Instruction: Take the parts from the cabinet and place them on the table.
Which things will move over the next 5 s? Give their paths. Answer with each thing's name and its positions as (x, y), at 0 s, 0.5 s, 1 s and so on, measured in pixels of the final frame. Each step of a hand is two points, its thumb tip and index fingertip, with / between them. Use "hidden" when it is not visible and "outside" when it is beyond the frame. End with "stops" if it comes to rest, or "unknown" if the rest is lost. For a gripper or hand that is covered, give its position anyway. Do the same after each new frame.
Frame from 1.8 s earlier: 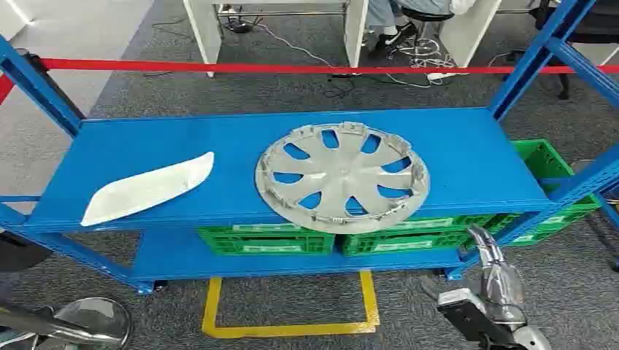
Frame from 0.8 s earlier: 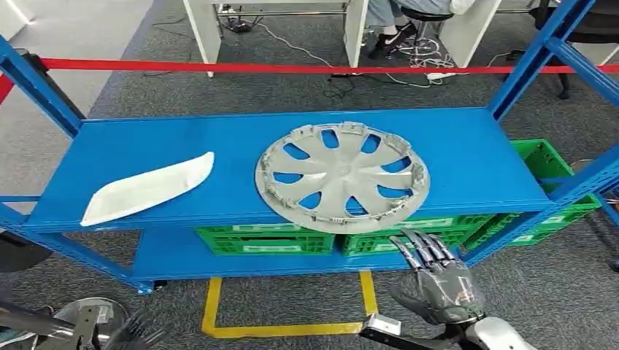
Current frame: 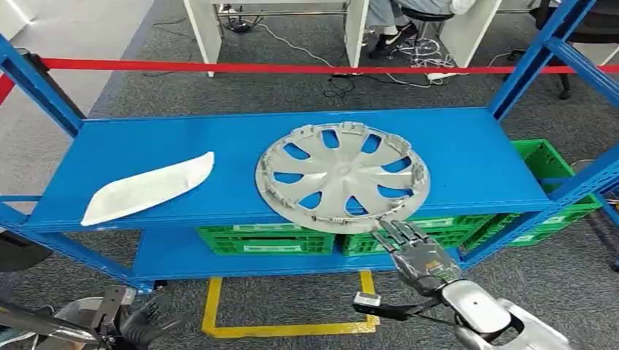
right robot hand: (397, 271)/(372, 231) (384, 242)/(364, 207) (379, 232)/(357, 198) (377, 230)/(355, 199) (378, 227)/(356, 191) (379, 226)/(356, 188) (379, 227)/(355, 194) (379, 226)/(355, 194) (378, 224)/(355, 195) (377, 219)/(358, 199) (375, 215)/(356, 199)

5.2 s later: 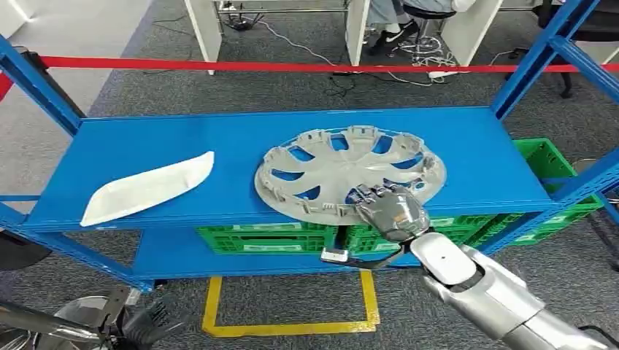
gray wheel cover: (350, 176) (370, 190) (365, 210) (343, 221) (356, 251) (362, 251) (368, 251) (369, 251) (368, 251) (368, 251) (355, 247)
left robot hand: (188, 320)/(166, 295) (189, 317)/(165, 289) (186, 311)/(161, 284) (184, 308)/(162, 280) (188, 309)/(167, 277) (191, 309)/(170, 275) (195, 309)/(173, 274) (193, 310)/(170, 276) (191, 313)/(165, 280) (189, 315)/(160, 283) (178, 317)/(145, 288)
right robot hand: (374, 214)/(352, 196) (379, 219)/(356, 197) (399, 237)/(379, 213) (411, 244)/(392, 220) (455, 282)/(442, 253) (466, 285)/(453, 255) (477, 287)/(463, 257) (482, 286)/(470, 256) (487, 285)/(475, 255) (491, 284)/(481, 254) (483, 276)/(472, 245)

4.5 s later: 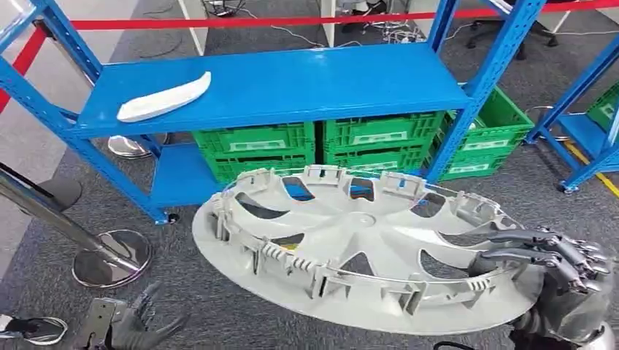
gray wheel cover: (368, 251) (355, 247) (343, 243) (333, 240) (329, 239) (321, 237) (318, 235) (316, 232) (320, 225) (320, 222) (319, 219)
left robot hand: (189, 315)/(160, 283) (178, 317)/(145, 288) (167, 319)/(131, 292) (158, 323)/(120, 297) (156, 331)/(117, 303) (148, 332)/(108, 303) (145, 333)/(104, 307) (143, 335)/(101, 310) (142, 337)/(101, 311) (141, 335)/(102, 309) (142, 334)/(104, 306)
right robot hand: (491, 284)/(481, 254) (483, 276)/(472, 245) (474, 268)/(463, 236) (466, 260)/(455, 229) (460, 258)/(446, 227) (452, 257)/(438, 224) (445, 255)/(430, 221) (439, 254)/(422, 218) (431, 252)/(416, 213) stops

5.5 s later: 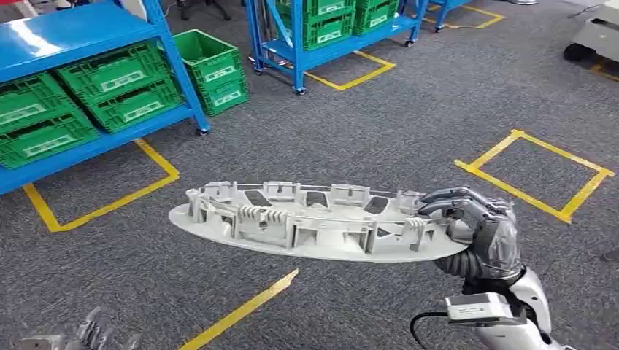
gray wheel cover: (320, 222) (322, 219) (324, 214) (328, 208) (339, 201) (361, 192) (383, 183) (402, 176) (411, 176) (420, 177) (421, 171)
left robot hand: (139, 335)/(100, 308) (141, 336)/(103, 308) (140, 339)/(103, 312) (138, 340)/(98, 314) (137, 342)/(96, 316) (135, 342)/(94, 316) (133, 343)/(91, 317) (131, 346)/(90, 320) (126, 349)/(84, 324) (129, 348)/(88, 323) (124, 349)/(82, 326)
right robot hand: (430, 251)/(418, 212) (430, 248)/(419, 208) (431, 246)/(419, 203) (434, 243)/(424, 200) (441, 239)/(434, 195) (454, 231)/(454, 190) (467, 223)/(473, 186) (478, 219)/(486, 183) (482, 219)/(490, 185) (487, 220)/(498, 185) (491, 217)/(503, 182)

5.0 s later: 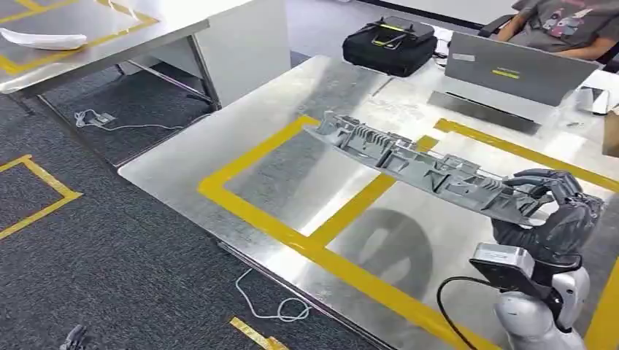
gray wheel cover: (421, 171) (432, 166) (421, 164) (386, 161) (372, 155) (363, 150) (346, 151) (348, 153) (355, 159) (358, 171) (361, 178)
left robot hand: (124, 349)/(82, 326) (125, 347)/(84, 324) (130, 342)/(90, 318) (140, 333)/(101, 306) (146, 328)/(110, 300) (151, 324)/(120, 297) (158, 322)/(129, 296) (157, 322)/(131, 298) (148, 324)/(130, 302) (135, 327)/(130, 302) (120, 332)/(121, 306)
right robot hand: (491, 217)/(503, 182) (498, 209)/(510, 177) (484, 201)/(492, 171) (453, 189)/(451, 162) (437, 177)/(429, 152) (422, 173)/(414, 148) (398, 182)/(392, 152) (391, 186)/(387, 150) (399, 182)/(392, 148) (407, 186)/(390, 154) (411, 189)/(389, 158)

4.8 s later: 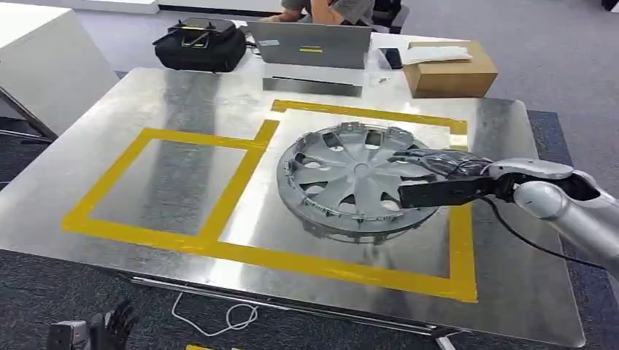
gray wheel cover: (360, 178) (362, 178) (364, 178) (366, 178) (335, 176) (304, 173) (274, 171) (249, 155) (225, 138) (200, 122) (213, 98)
left robot hand: (127, 329)/(130, 302) (110, 336)/(108, 313) (94, 343)/(87, 324) (77, 349)/(66, 336) outside outside outside outside outside outside outside
right robot hand: (411, 189)/(389, 158) outside outside outside outside outside outside outside outside (445, 306)/(462, 315) (429, 293)/(449, 307)

